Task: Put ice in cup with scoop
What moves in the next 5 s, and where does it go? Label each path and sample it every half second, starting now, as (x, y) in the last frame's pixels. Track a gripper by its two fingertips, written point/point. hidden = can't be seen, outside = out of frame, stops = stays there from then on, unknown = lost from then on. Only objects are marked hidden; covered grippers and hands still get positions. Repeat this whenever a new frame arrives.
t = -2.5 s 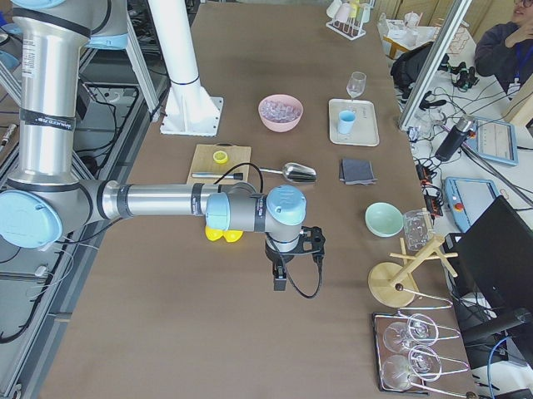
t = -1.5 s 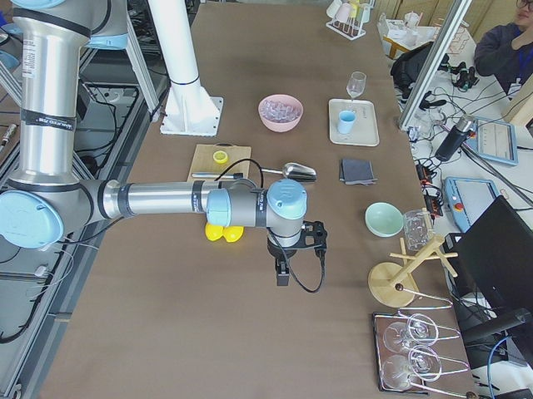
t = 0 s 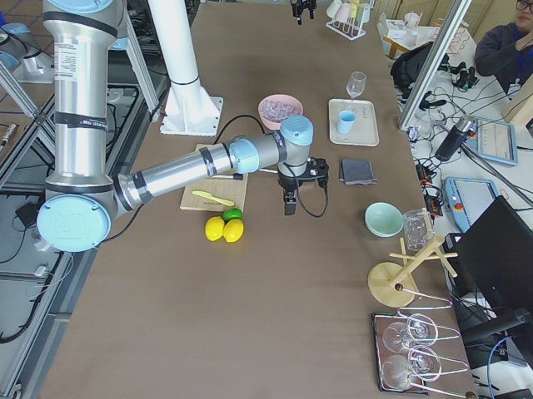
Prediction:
metal ice scoop: (294, 172) (294, 172) (294, 172) (294, 172) (294, 172) (294, 172) (294, 172) (294, 172) (294, 172) (298, 168) (301, 163)
robot's left gripper: (310, 21)/(300, 27) (304, 41)/(289, 43) (300, 50)/(284, 50) (297, 54)/(280, 54) (298, 66)/(281, 69) (296, 74)/(279, 77) (296, 75)/(279, 78) (296, 76)/(279, 78) (295, 80)/(278, 83) (291, 89)/(274, 90) (290, 92)/(273, 94)
robot's right gripper: (286, 193)/(288, 216) (286, 170)/(287, 190) (276, 161)/(275, 178) (272, 160)/(270, 176) (269, 162)/(267, 178) (268, 165)/(267, 180) (267, 167)/(266, 180) (267, 169)/(266, 183) (266, 170)/(266, 182) (264, 171)/(264, 175) (265, 168)/(265, 172)

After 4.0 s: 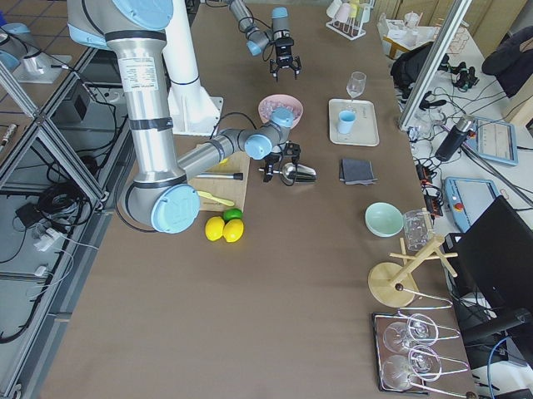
metal ice scoop: (294, 172) (297, 168) (301, 163) (303, 158) (294, 146) (283, 133) (265, 114) (265, 108) stops
robot's left gripper: (295, 80)/(278, 82) (292, 88)/(274, 90) (290, 92)/(273, 93) (291, 96)/(274, 97) (292, 96)/(274, 97) (292, 97)/(274, 98) stops
robot's right gripper: (266, 170)/(266, 182) (264, 172)/(264, 175) (265, 168)/(265, 172) (275, 164)/(276, 168) (270, 154)/(272, 158) (256, 141)/(259, 144) (243, 122)/(247, 124) (247, 107)/(250, 109) (250, 97)/(254, 99) (246, 101)/(250, 103) (243, 102)/(247, 103)

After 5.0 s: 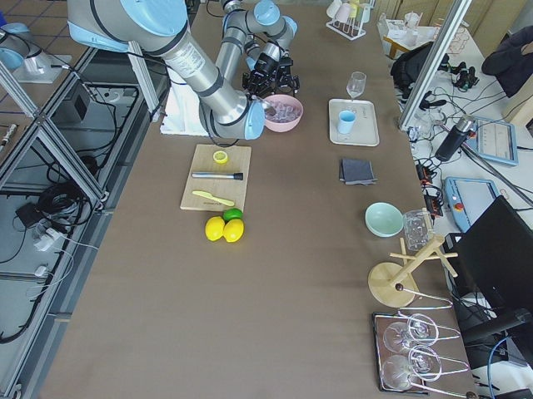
metal ice scoop: (264, 105) (265, 107) (267, 109) (268, 112) (269, 115) (271, 117) stops
robot's right gripper: (244, 101)/(247, 103) (246, 103)/(250, 105) (249, 108)/(253, 109) (252, 112)/(255, 114) (252, 123)/(256, 125) (253, 129)/(257, 130) (254, 133)/(258, 135) stops

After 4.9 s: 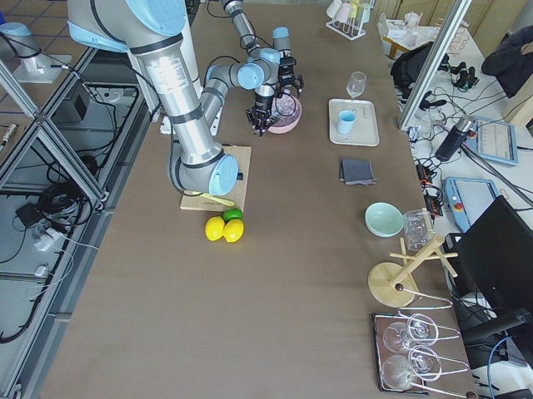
metal ice scoop: (272, 120) (272, 118) (271, 117) (272, 114) (274, 108) (278, 105) (283, 105) (288, 104) (299, 103) (315, 101) (321, 102)
robot's right gripper: (256, 134)/(260, 136) (255, 134)/(259, 135) (255, 133)/(259, 134) (254, 131)/(259, 132) (258, 127)/(262, 129) (264, 123)/(268, 125) (268, 122)/(272, 124) (269, 123)/(272, 126) (273, 121)/(276, 124) (288, 114)/(290, 117) (304, 109)/(306, 112)

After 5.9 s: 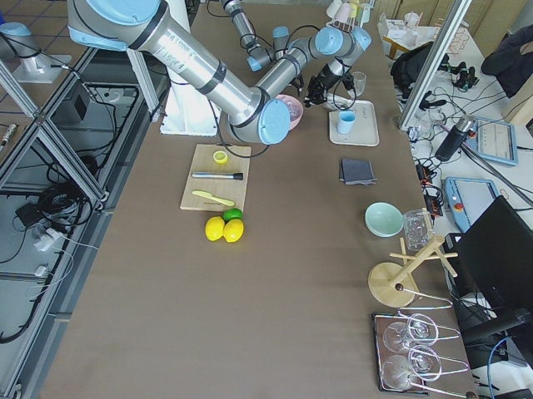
metal ice scoop: (333, 102) (330, 101) (327, 99) (325, 97) (324, 96) (323, 95) (322, 94) (323, 94) (325, 94) (325, 95) (322, 101)
robot's right gripper: (304, 102)/(305, 106) (299, 98)/(300, 101) (298, 94)/(298, 98) (297, 92)/(298, 95) (296, 90)/(297, 93) (294, 86)/(295, 90) (294, 85)/(294, 89) (296, 84)/(296, 88) (299, 85)/(298, 89) (297, 87)/(297, 91) (292, 97)/(293, 101)

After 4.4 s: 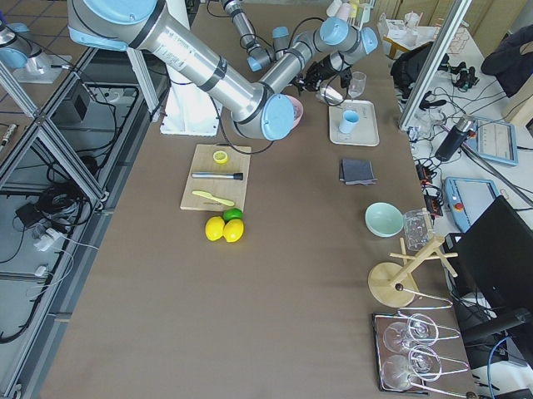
metal ice scoop: (326, 94) (323, 99) (317, 109) (309, 127) (299, 150) (293, 165) (291, 169) (289, 172) stops
robot's right gripper: (298, 87)/(298, 90) (295, 92)/(295, 96) (281, 115)/(282, 119) (272, 145)/(273, 149) (266, 161)/(266, 165) (258, 167)/(258, 171) (257, 173)/(256, 176) (258, 173)/(258, 177) (258, 174)/(258, 178) (258, 174)/(258, 178) (259, 165)/(257, 180)

